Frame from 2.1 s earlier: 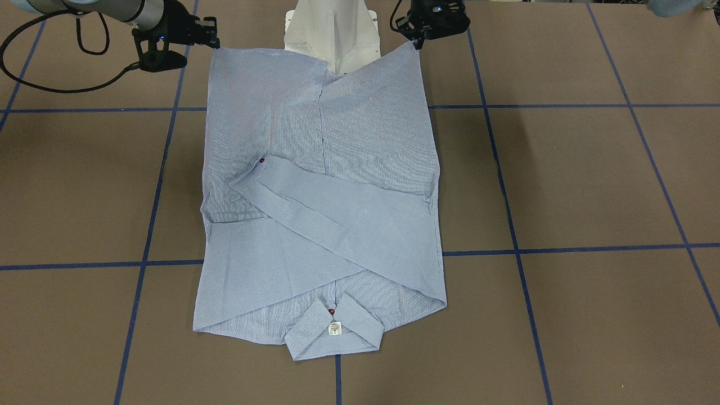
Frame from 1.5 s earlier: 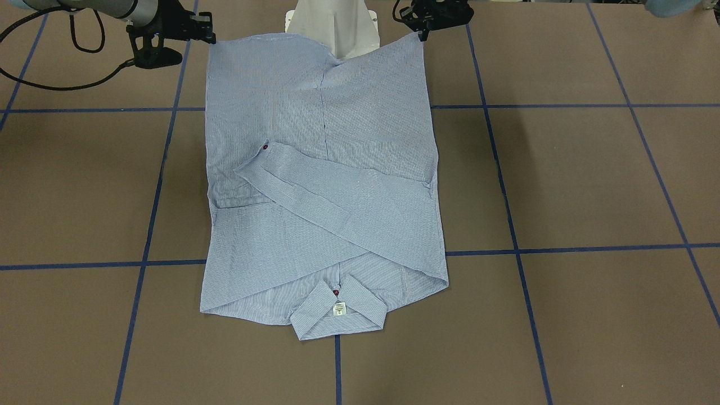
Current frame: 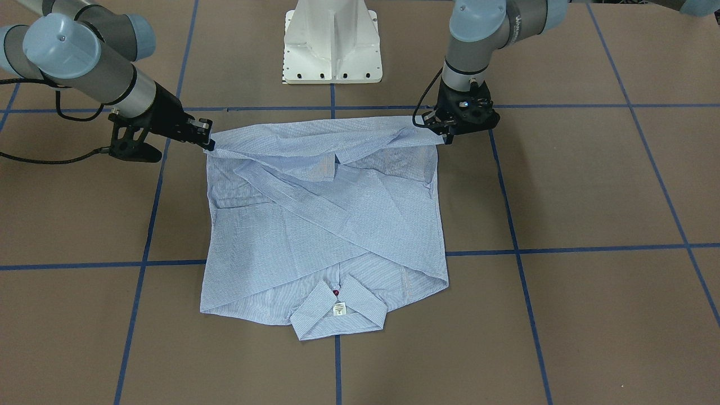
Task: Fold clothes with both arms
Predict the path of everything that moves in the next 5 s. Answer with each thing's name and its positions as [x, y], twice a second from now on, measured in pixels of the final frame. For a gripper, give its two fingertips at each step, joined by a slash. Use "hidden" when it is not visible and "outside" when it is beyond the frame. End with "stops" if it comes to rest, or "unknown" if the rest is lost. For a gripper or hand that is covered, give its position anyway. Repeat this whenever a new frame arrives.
light blue striped shirt: [324, 220] [324, 222] [324, 224] [324, 227] [324, 233] [324, 239] [325, 242] stops
robot's left gripper: [447, 143]/[447, 143] [457, 158]/[457, 158] [461, 163]/[460, 163] [461, 167]/[460, 167] [469, 185]/[469, 185] [463, 232]/[463, 232] [476, 256]/[476, 256] [480, 265]/[480, 265] [476, 268]/[476, 268] [485, 270]/[477, 271] [519, 260]/[479, 263]
robot's right gripper: [213, 147]/[212, 147] [205, 156]/[205, 156] [203, 163]/[203, 163] [204, 179]/[204, 179] [195, 203]/[194, 203] [195, 241]/[195, 241] [189, 270]/[189, 269] [183, 279]/[182, 278] [191, 280]/[191, 280] [200, 283]/[184, 279] [196, 257]/[158, 253]

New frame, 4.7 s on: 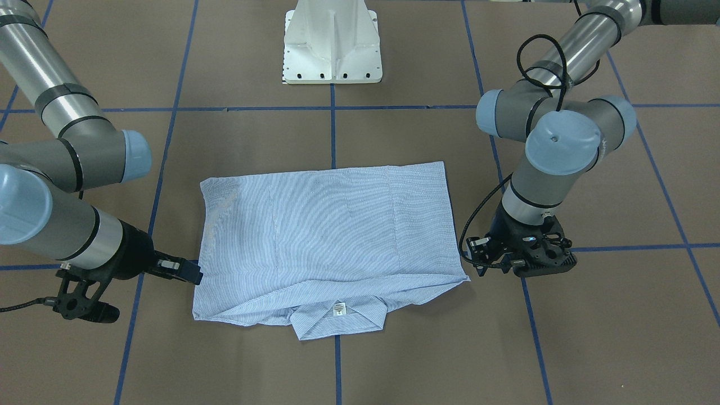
light blue striped shirt: [327, 245] [327, 245] [327, 245] [327, 245] [327, 245] [327, 245] [326, 243] [303, 215] [269, 176] [258, 162] [253, 156]
robot's left gripper: [498, 270]/[481, 272] [522, 254]/[477, 257] [520, 240]/[474, 243] [520, 237]/[473, 240] [519, 237]/[473, 239] [519, 237]/[473, 240] [520, 237]/[474, 240] [520, 228]/[474, 233] [519, 224]/[472, 228] [519, 223]/[472, 227] [488, 182]/[444, 181]
robot's right gripper: [198, 280]/[175, 275] [199, 238]/[160, 235] [222, 185]/[186, 184] [232, 179]/[196, 178] [226, 189]/[195, 187] [225, 193]/[199, 191] [215, 187]/[215, 187] [197, 145]/[196, 145] [185, 90]/[184, 90] [190, 48]/[189, 47] [214, 63]/[191, 61]

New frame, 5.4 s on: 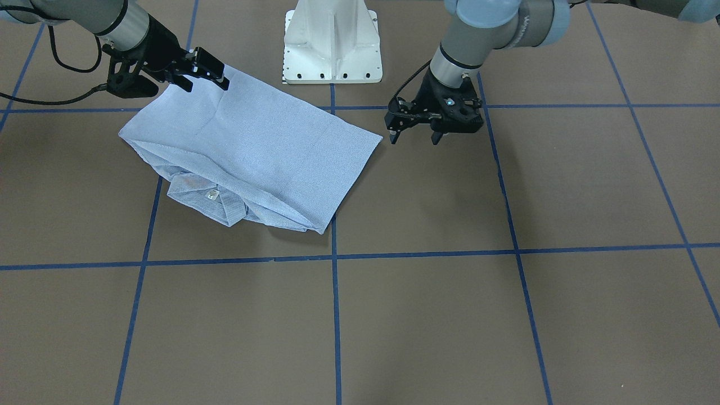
light blue striped shirt: [250, 152] [250, 152] [250, 152] [250, 152] [250, 152] [251, 153] [274, 173] [296, 193] [311, 210] [320, 225] [326, 234]
robot's left gripper: [435, 145]/[396, 144] [402, 145]/[369, 143] [390, 142]/[363, 141] [382, 138]/[361, 136] [382, 140]/[363, 138] [373, 138]/[369, 137] [387, 149]/[386, 149] [404, 223]/[404, 223] [412, 288]/[412, 288] [410, 317]/[410, 317] [423, 318]/[399, 319]
robot's right gripper: [227, 87]/[193, 88] [229, 92]/[194, 98] [229, 94]/[194, 100] [228, 96]/[193, 102] [227, 97]/[192, 103] [226, 98]/[192, 104] [225, 100]/[191, 105] [223, 100]/[189, 106] [222, 102]/[188, 107] [221, 105]/[187, 110] [233, 125]/[197, 131]

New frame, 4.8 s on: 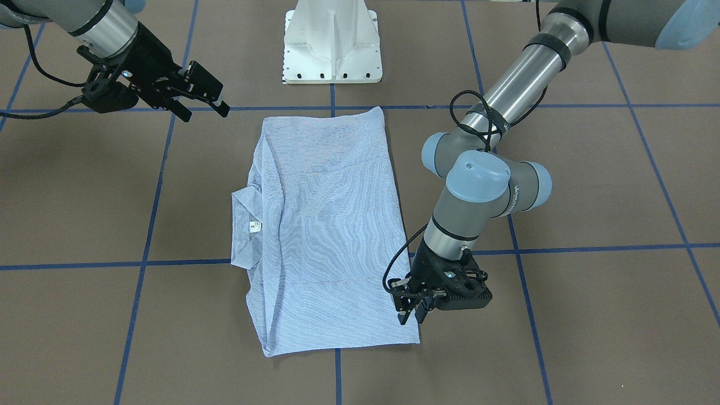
robot's left gripper: [415, 321]/[403, 321] [441, 291]/[402, 293] [468, 242]/[427, 242] [478, 235]/[437, 234] [483, 237]/[443, 237] [486, 238]/[446, 239] [483, 236]/[443, 236] [481, 234]/[442, 234] [479, 232]/[439, 232] [475, 204]/[437, 201] [439, 147]/[406, 143]
robot's right gripper: [227, 114]/[191, 119] [243, 145]/[204, 153] [278, 168]/[238, 175] [296, 193]/[256, 199] [285, 195]/[245, 202] [287, 192]/[248, 200] [282, 195]/[244, 203] [253, 210]/[213, 219] [222, 220]/[178, 231] [231, 194]/[185, 206] [263, 139]/[219, 147]

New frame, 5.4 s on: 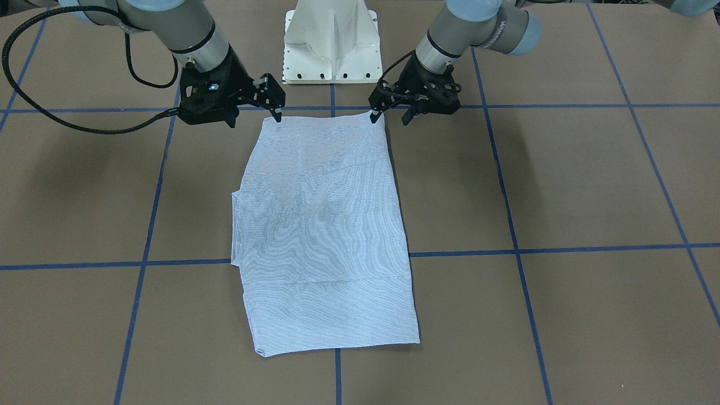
robot's left gripper: [401, 124]/[372, 122] [385, 114]/[360, 113] [385, 118]/[364, 118] [383, 122]/[370, 121] [379, 124]/[376, 124] [378, 127]/[377, 127] [379, 130]/[378, 130] stops
robot's right gripper: [278, 120]/[236, 125] [281, 114]/[240, 118] [282, 113]/[241, 117] [284, 110]/[243, 114] [282, 111]/[242, 114] [292, 112]/[255, 107] [302, 113]/[269, 102] [301, 122]/[271, 108] [306, 129]/[276, 114] stops

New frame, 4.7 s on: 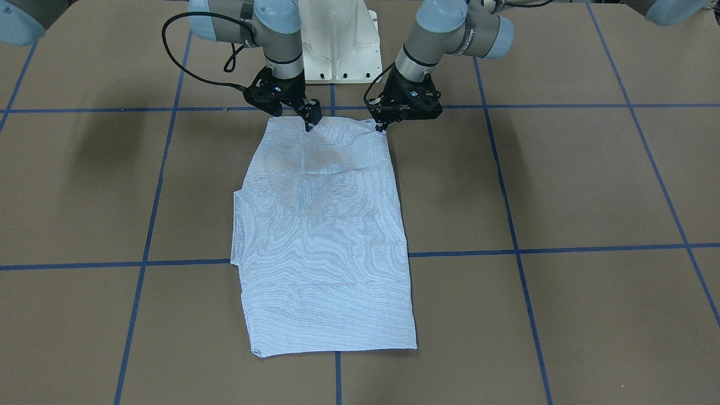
light blue striped shirt: [324, 239] [324, 239] [324, 239] [324, 239] [323, 220] [322, 200] [321, 181] [329, 163] [337, 145] [344, 142] [348, 156]
robot's left gripper: [379, 133]/[379, 133] [379, 133]/[379, 133] [379, 134]/[379, 134] [380, 134]/[379, 134] [380, 134]/[379, 134] [379, 122]/[378, 122] [386, 73]/[385, 73] [389, 19]/[389, 19] [390, 23]/[390, 23] [409, 79]/[408, 79] [417, 132]/[417, 132]
robot's right gripper: [308, 130]/[279, 115] [306, 133]/[277, 118] [302, 133]/[281, 122] [299, 131]/[290, 126] [298, 128]/[296, 128] [299, 105]/[298, 104] [300, 69]/[298, 68] [297, 26]/[295, 25] [295, 41]/[294, 40] [304, 106]/[302, 105] [315, 156]/[314, 155]

